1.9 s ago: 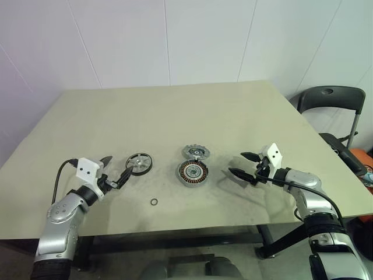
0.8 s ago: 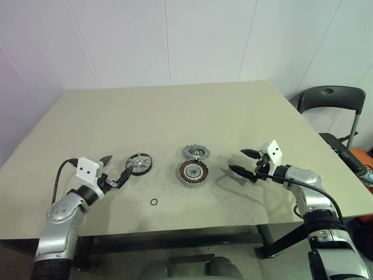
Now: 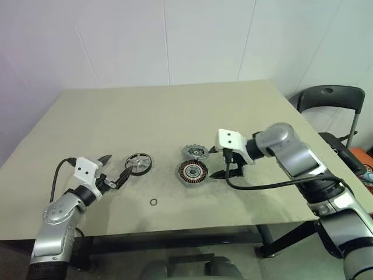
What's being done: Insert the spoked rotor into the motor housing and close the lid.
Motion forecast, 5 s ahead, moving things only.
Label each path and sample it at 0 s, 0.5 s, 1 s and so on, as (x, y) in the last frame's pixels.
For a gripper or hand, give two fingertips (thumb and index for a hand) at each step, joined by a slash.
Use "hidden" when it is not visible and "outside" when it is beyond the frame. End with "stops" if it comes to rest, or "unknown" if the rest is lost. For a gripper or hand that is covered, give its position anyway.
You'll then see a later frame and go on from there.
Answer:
round motor housing with copper coils: (193, 174) (193, 174) (193, 174) (191, 176) (187, 180) (184, 183) stops
grey metal motor lid: (196, 152) (196, 152) (196, 152) (194, 155) (191, 158) stops
left gripper: (112, 155)/(132, 166) (109, 161)/(130, 172) (106, 161)/(128, 171) (104, 160)/(127, 170) (105, 159)/(127, 169) (112, 159)/(133, 170) (128, 168)/(147, 183) (146, 181)/(161, 199) (151, 186)/(164, 205) (153, 187)/(163, 202) (156, 187)/(162, 198)
right gripper: (207, 152)/(209, 177) (194, 164)/(205, 191) (190, 165)/(202, 190) (187, 167)/(198, 190) (184, 169)/(193, 193) (182, 168)/(191, 193) (186, 159)/(191, 184) (199, 157)/(200, 181) (202, 159)/(203, 183) (204, 159)/(205, 183) (205, 159)/(206, 182)

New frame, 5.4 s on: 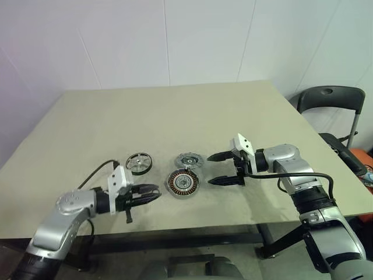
small dark ring washer: (156, 191) (169, 179) (182, 172) (184, 176) (184, 179) (183, 182) stops
left gripper: (159, 187)/(161, 194) (172, 175)/(173, 181) (185, 169)/(185, 174) (186, 173)/(187, 179) (187, 175)/(188, 182) (186, 170)/(190, 186) (166, 155)/(174, 176) (137, 161)/(150, 180) (125, 171)/(141, 188) stops
right gripper: (206, 159)/(207, 181) (209, 159)/(209, 181) (210, 160)/(210, 182) (211, 160)/(210, 182) (211, 160)/(211, 183) (212, 160)/(211, 183) (203, 159)/(202, 182) (186, 167)/(186, 178) (177, 176)/(178, 180) (176, 174)/(176, 177) (176, 171)/(176, 174)

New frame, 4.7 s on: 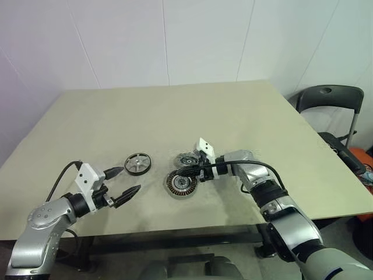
left gripper: (124, 168)/(141, 185) (126, 169)/(142, 186) (125, 171)/(142, 188) (123, 170)/(140, 187) (122, 171)/(139, 187) (121, 170)/(139, 186) (112, 173)/(130, 180) (118, 169)/(128, 169) (134, 157)/(134, 164) (137, 157)/(134, 168) (138, 164)/(137, 171)
right gripper: (175, 171)/(176, 174) (176, 171)/(177, 174) (177, 172)/(178, 175) (179, 177)/(180, 180) (177, 175)/(178, 178) (175, 170)/(176, 172) (194, 164)/(196, 177) (206, 156)/(209, 181) stops
human hand: outside outside outside outside outside outside outside outside (341, 135)/(337, 137) (343, 137)/(338, 139) (347, 144)/(341, 144)

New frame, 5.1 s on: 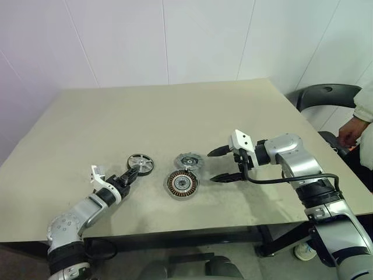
spoked rotor: (140, 164) (160, 166) (181, 166) (183, 176) (184, 182) stops
left gripper: (139, 166)/(138, 171) (157, 169)/(155, 174) (176, 171)/(174, 175) (179, 177)/(176, 182) (180, 179)/(176, 184) (167, 176)/(168, 180) (133, 161)/(148, 170) (121, 164)/(138, 178) (121, 168)/(138, 181) (121, 170)/(139, 183) (122, 172)/(139, 187)
right gripper: (207, 155)/(209, 180) (218, 155)/(219, 179) (231, 156)/(231, 179) (231, 157)/(230, 180) (229, 156)/(229, 179) (225, 156)/(225, 179) (211, 157)/(211, 175) (184, 172)/(184, 176) (182, 181)/(183, 184) (184, 174)/(192, 184) (185, 168)/(204, 184)
human hand: (348, 145)/(342, 146) (345, 143)/(339, 143) (339, 135)/(335, 135) (336, 134)/(332, 134) (334, 133)/(329, 134) (331, 133)/(326, 134) (330, 134)/(325, 134) (329, 135)/(324, 135) stops

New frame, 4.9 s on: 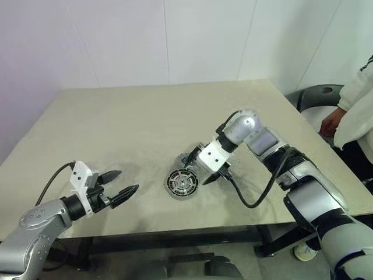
grey metal motor lid: (189, 161) (186, 161) (185, 161) (195, 170) (208, 181) (209, 183) (208, 181) (207, 179) (194, 163) (185, 159) (185, 159)
left gripper: (122, 171)/(139, 185) (124, 173)/(140, 192) (125, 173)/(140, 195) (125, 173)/(140, 195) (126, 174)/(141, 195) (126, 173)/(142, 195) (126, 172)/(141, 193) stops
right gripper: (185, 167)/(202, 184) (185, 170)/(209, 184) (190, 176)/(205, 183) (189, 177)/(198, 187) (187, 177)/(190, 193) (180, 170)/(190, 195) (187, 165)/(195, 190) (196, 163)/(202, 188) (199, 163)/(205, 187) (199, 166)/(207, 191) (194, 168)/(208, 190)
human hand: (328, 134)/(322, 134) (324, 132)/(319, 132) (322, 132)/(317, 132) (331, 133)/(326, 134) (341, 135)/(335, 136) (346, 130)/(340, 129) (234, 160)/(213, 160) (196, 190)/(160, 185) (198, 172)/(172, 192) (266, 150)/(247, 166) (368, 129)/(351, 129)

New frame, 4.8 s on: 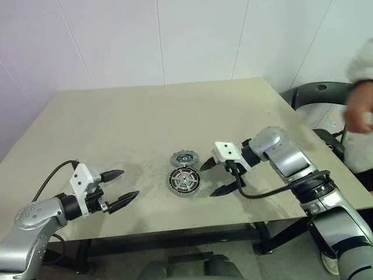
round motor housing with copper coils: (185, 181) (185, 181) (184, 181) (184, 177) (179, 180) (176, 179) (175, 182) stops
grey metal motor lid: (185, 159) (185, 159) (185, 159) (190, 155) (198, 165) stops
spoked rotor: (185, 180) (185, 180) (184, 180) (185, 174) (180, 178) (177, 177) (175, 180) stops
right gripper: (199, 170)/(210, 195) (185, 164)/(206, 181) (192, 170)/(205, 181) (198, 174)/(203, 180) (190, 178)/(193, 187) (185, 177)/(186, 188) (185, 162)/(189, 184) (199, 170)/(202, 179) (206, 176)/(210, 178) (199, 174)/(207, 178) (196, 165)/(207, 176)

